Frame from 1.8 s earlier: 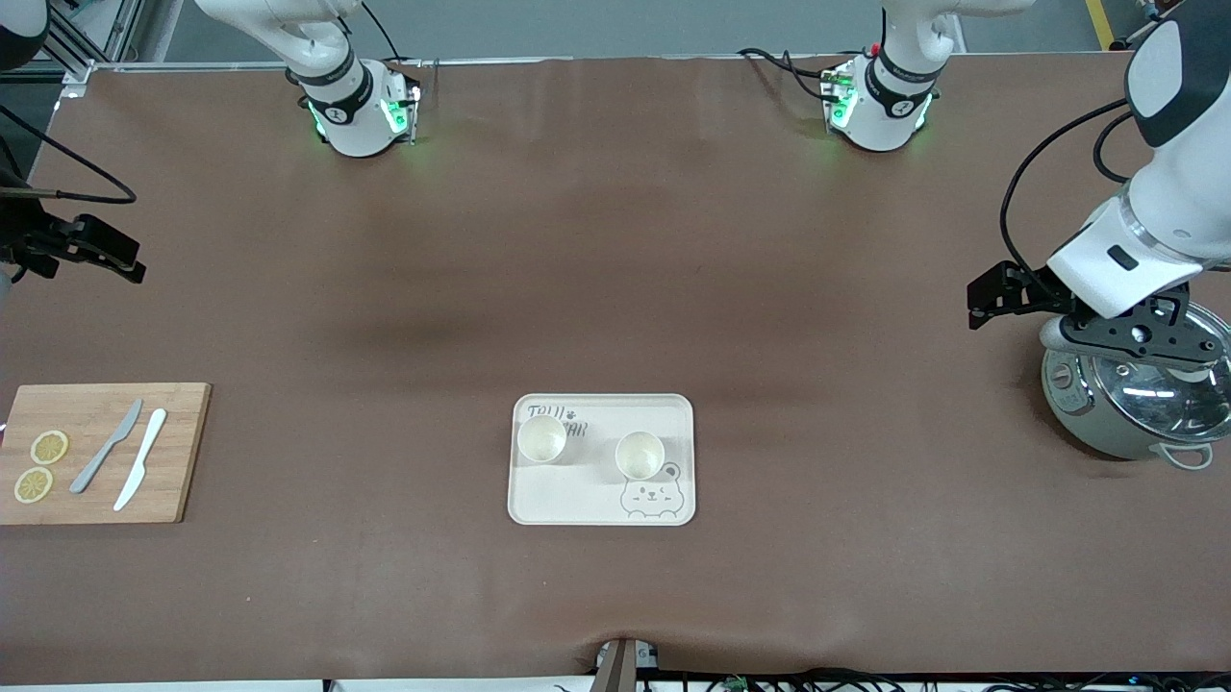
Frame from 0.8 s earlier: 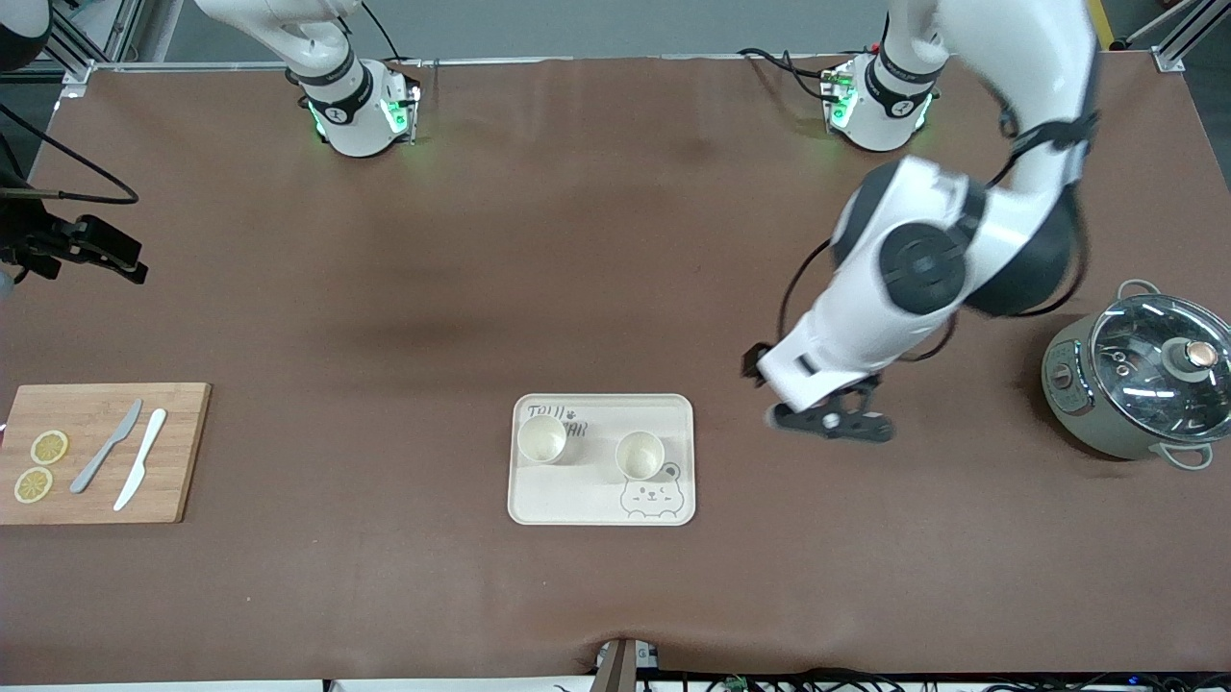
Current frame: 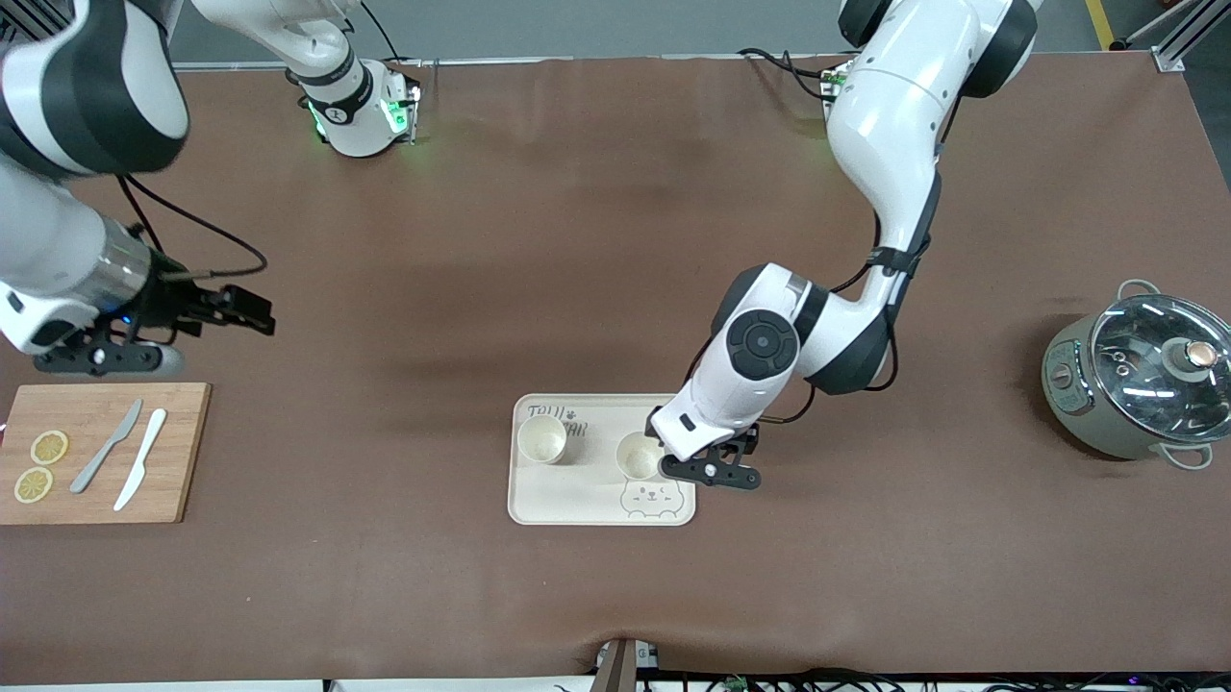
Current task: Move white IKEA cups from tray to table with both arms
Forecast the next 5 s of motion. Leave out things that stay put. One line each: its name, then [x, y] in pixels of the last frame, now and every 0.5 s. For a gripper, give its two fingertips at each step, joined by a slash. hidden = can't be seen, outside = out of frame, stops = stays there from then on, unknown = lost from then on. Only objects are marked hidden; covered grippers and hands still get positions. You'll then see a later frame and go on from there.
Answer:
white cup: [542, 440] [542, 440] [542, 440] [542, 440] [542, 440] [542, 440] [542, 440] [540, 443] [524, 461] [462, 485] [375, 501]
white cup: [640, 456] [640, 456] [640, 456] [640, 456] [640, 456] [642, 454] [684, 414] [769, 359] [838, 328] [857, 325] [860, 325]
robot's left gripper: [662, 441]/[719, 451] [642, 451]/[696, 461] [643, 459]/[696, 468] [630, 456]/[683, 465] [640, 462]/[663, 465] [654, 461]/[656, 462] [688, 434]/[690, 434] [799, 363]/[801, 364] [862, 332]/[864, 332] [875, 335]/[877, 335] [878, 335]/[880, 335]
robot's right gripper: [205, 331]/[272, 329] [310, 384]/[370, 389] [410, 422]/[464, 431] [468, 433]/[520, 442] [485, 435]/[535, 444] [494, 434]/[542, 442] [509, 439]/[529, 442] [518, 441]/[521, 441] [515, 455]/[517, 455] [448, 482]/[450, 482] [354, 506]/[356, 506]

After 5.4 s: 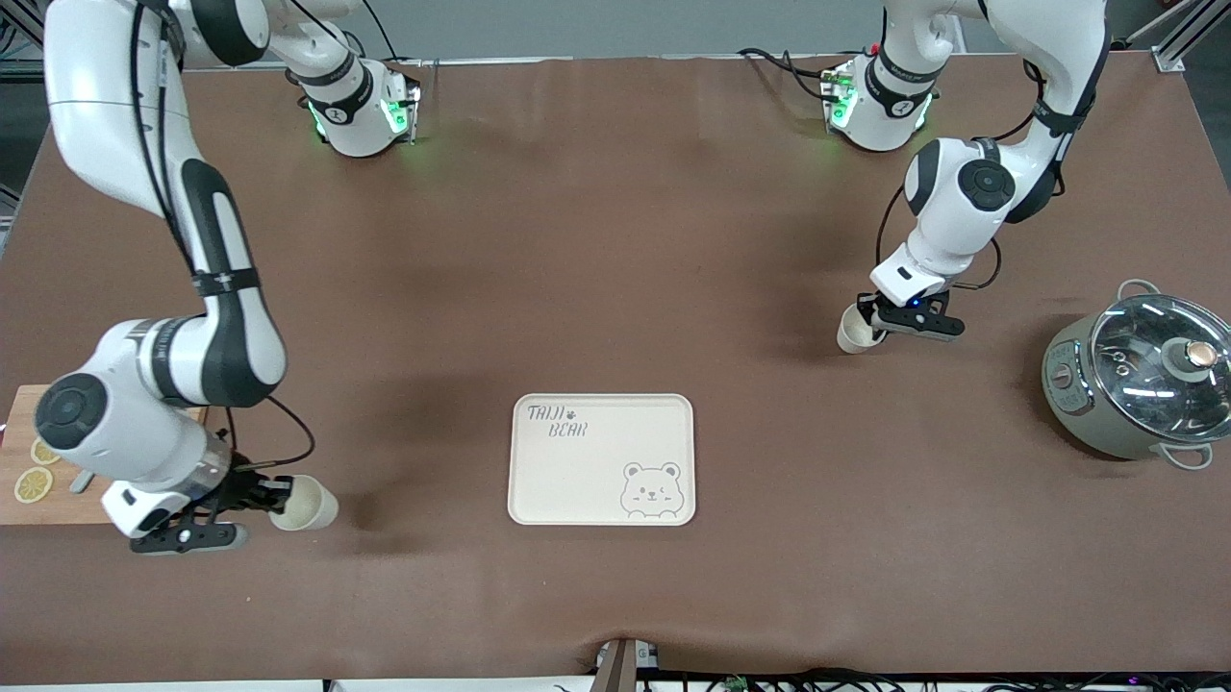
white cup: [304, 504] [261, 495] [248, 490] [268, 490] stops
robot's left gripper: [876, 336]/[879, 336] [874, 337]/[876, 338] [870, 339]/[872, 339] [857, 338]/[887, 346] [874, 330]/[925, 342] [885, 308]/[939, 321] [901, 271]/[968, 285] [942, 259]/[1020, 276] [989, 251]/[1075, 265] [1013, 251]/[1099, 265] [1015, 250]/[1095, 264]
robot's right gripper: [278, 508]/[280, 508] [215, 500]/[217, 499] [223, 494]/[224, 494] [245, 496]/[247, 496] [243, 497]/[263, 494] [220, 501]/[271, 491] [168, 483]/[223, 473] [136, 426]/[197, 420] [92, 337]/[162, 330] [79, 276]/[149, 281] [63, 271]/[140, 274]

